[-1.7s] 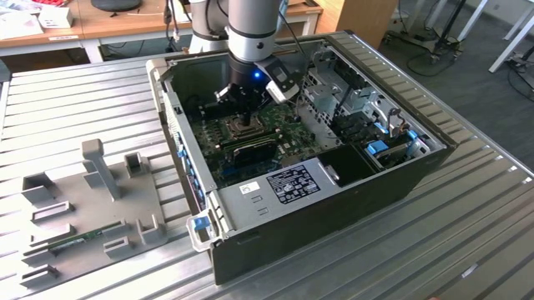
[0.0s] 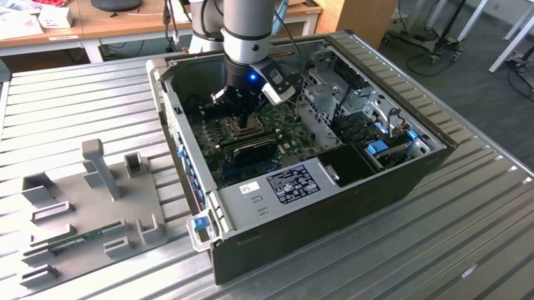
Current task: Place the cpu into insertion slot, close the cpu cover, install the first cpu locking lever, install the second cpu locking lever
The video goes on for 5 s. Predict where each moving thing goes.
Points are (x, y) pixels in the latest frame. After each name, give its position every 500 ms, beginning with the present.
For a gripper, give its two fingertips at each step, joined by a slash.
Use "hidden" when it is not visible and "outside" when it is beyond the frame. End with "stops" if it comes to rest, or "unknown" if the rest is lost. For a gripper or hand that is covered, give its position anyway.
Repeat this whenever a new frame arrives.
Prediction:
gripper: (244, 125)/(244, 125) (244, 125)/(244, 125) (244, 125)/(244, 125) (244, 125)/(244, 125) (244, 125)/(244, 125) (243, 126)/(243, 126) (242, 129)/(242, 129) (241, 131)/(241, 131) (239, 132)/(239, 132) stops

